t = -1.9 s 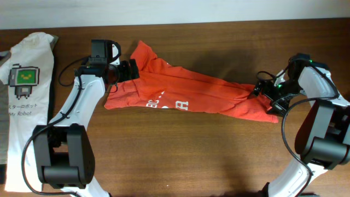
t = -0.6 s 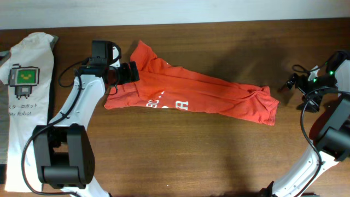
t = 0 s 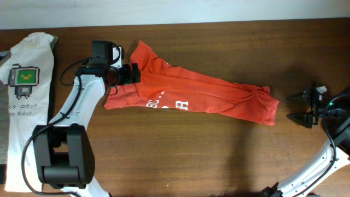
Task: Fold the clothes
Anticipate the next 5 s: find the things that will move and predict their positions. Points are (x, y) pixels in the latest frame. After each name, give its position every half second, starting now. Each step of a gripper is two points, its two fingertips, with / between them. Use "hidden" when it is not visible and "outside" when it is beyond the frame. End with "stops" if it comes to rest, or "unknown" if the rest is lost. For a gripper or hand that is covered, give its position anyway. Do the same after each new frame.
red T-shirt with white lettering: (183, 89) (183, 89) (182, 89) (182, 87) (170, 86) (163, 84) stops
robot's left gripper: (116, 78)/(139, 74) (120, 77)/(143, 74) (121, 77)/(144, 74) (122, 77)/(144, 74) (123, 77)/(145, 74) (126, 77)/(148, 75) (126, 77)/(148, 75) (126, 72)/(148, 70) (119, 70)/(141, 67) (106, 69)/(128, 64) (121, 78)/(138, 74)
robot's right gripper: (287, 98)/(288, 116) (261, 93)/(266, 101) (260, 100)/(260, 100) (264, 87)/(264, 87) (214, 82)/(214, 82) (182, 76)/(183, 76) (164, 73)/(172, 74) (193, 80)/(193, 80) (163, 102)/(163, 102) (180, 89)/(180, 89) (209, 71)/(209, 71)

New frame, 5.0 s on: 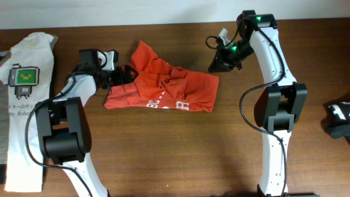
red T-shirt with white lettering: (162, 84) (167, 84) (172, 84) (182, 87) (193, 90) (200, 93) (203, 96) (207, 98) (208, 100) (208, 102) (211, 104)
robot's left gripper: (121, 78)/(138, 74) (144, 76)/(151, 74) (152, 69)/(152, 69) (184, 82)/(184, 82) (186, 86)/(187, 86) (196, 92)/(197, 92) (203, 94)/(205, 96) (220, 85)/(229, 94) (185, 75)/(187, 75) (196, 96)/(196, 96) (221, 115)/(221, 115)
robot's right gripper: (209, 71)/(209, 71) (209, 72)/(209, 72) (213, 75)/(213, 75) (227, 72)/(227, 72) (226, 75)/(227, 75) (253, 81)/(253, 81) (258, 83)/(258, 83) stops

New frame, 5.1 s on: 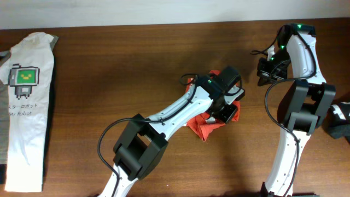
red T-shirt with white lettering: (212, 104) (211, 111) (211, 110) (211, 110) (209, 109) (209, 109) (210, 108) (213, 103) (217, 95) (225, 97) (224, 96)
robot's left gripper: (227, 118)/(227, 118) (207, 101)/(207, 101) (226, 97)/(227, 97) (224, 89)/(225, 89) (207, 83)/(223, 91) (218, 97)/(232, 106) (214, 90)/(221, 95) (225, 78)/(225, 78) (227, 60)/(227, 60) (248, 88)/(248, 88) (177, 46)/(200, 52)
robot's right gripper: (259, 85)/(259, 85) (259, 85)/(259, 85) (259, 85)/(259, 85) (259, 86)/(259, 86) (258, 86)/(259, 86) (258, 86)/(259, 86) (258, 86)/(259, 86) (258, 86)/(259, 86) (258, 86)/(259, 86) (262, 86)/(263, 86) (280, 91)/(280, 91)

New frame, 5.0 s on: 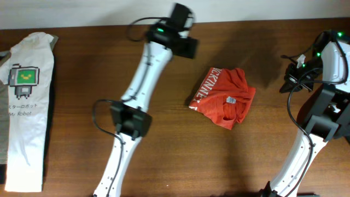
red T-shirt with white lettering: (224, 96) (224, 96) (224, 96) (223, 96) (217, 93) (203, 86) (203, 86) (245, 88) (287, 89) (326, 93) (347, 106)
robot's left gripper: (177, 46)/(200, 52) (110, 49)/(130, 47) (103, 58)/(119, 56) (108, 55)/(123, 55) (109, 55)/(124, 55) (144, 58)/(158, 63) (171, 78)/(172, 79) (192, 89)/(193, 89) (162, 77)/(164, 77) (146, 76)/(148, 76) (146, 78)/(148, 78)
robot's right gripper: (280, 91)/(280, 91) (252, 72)/(266, 84) (233, 92)/(248, 102) (237, 109)/(247, 123) (225, 92)/(233, 101) (213, 85)/(222, 98) (213, 86)/(221, 98) (217, 93)/(218, 94) (233, 73)/(234, 74) (340, 90)/(341, 90) outside

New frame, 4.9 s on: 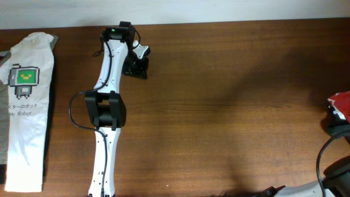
red T-shirt with white lettering: (347, 105) (347, 112) (348, 118) (348, 118) (347, 123) stops
robot's left gripper: (146, 78)/(148, 78) (146, 79)/(151, 79) (161, 79)/(166, 79) (162, 78)/(167, 79) (159, 79)/(164, 79) (144, 64)/(151, 64) (68, 26)/(82, 25) (44, 18)/(70, 17) (40, 18)/(75, 17) stops
robot's right gripper: outside outside outside outside outside outside (327, 55)/(349, 69) (297, 18)/outside stops

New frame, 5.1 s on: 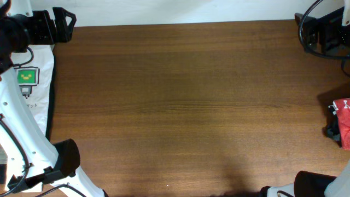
robot's left gripper: (40, 18)/(75, 17) (27, 2)/(71, 8) outside/(73, 51) (63, 108)/(111, 125) (84, 116)/(122, 128) (91, 116)/(123, 124) (100, 123)/(129, 129) stops
robot's right gripper: (297, 16)/outside (297, 16)/outside (297, 16)/outside (297, 16)/outside (297, 16)/outside (297, 16)/outside (297, 16)/outside (297, 16)/outside (328, 75)/outside (238, 126)/(271, 107) (231, 126)/(260, 112)

